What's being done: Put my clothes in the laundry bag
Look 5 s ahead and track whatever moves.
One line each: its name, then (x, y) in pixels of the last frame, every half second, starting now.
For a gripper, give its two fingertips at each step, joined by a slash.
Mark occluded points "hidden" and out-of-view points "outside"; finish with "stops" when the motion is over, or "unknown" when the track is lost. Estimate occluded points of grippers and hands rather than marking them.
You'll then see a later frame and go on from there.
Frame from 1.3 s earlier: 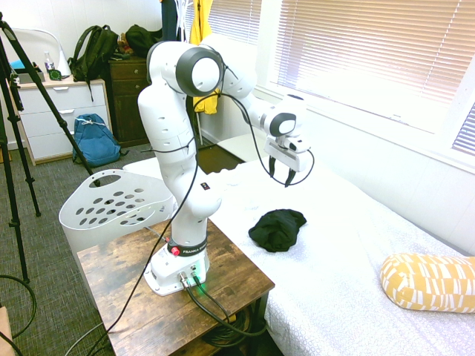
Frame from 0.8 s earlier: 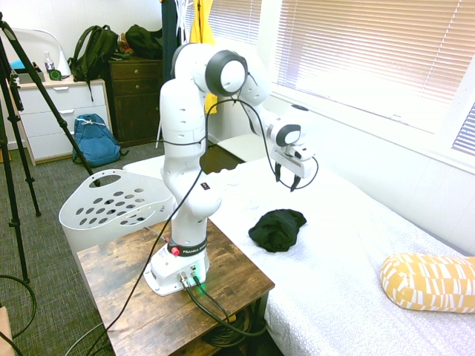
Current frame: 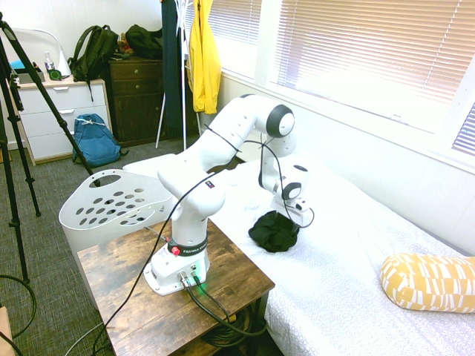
black garment: (277, 229) (277, 233) (278, 233) (277, 232) (271, 225) (255, 199) (239, 172) (207, 151) (156, 152) (143, 177) (130, 201)
gripper: (291, 238)/(278, 229) (293, 249)/(281, 239) (293, 247)/(283, 240) (288, 240)/(284, 237) (285, 236)/(284, 235) (291, 203)/(291, 203) (273, 158)/(272, 157) (217, 118)/(216, 118) (156, 103)/(155, 103) (114, 139)/(113, 139) (121, 161)/(119, 161)

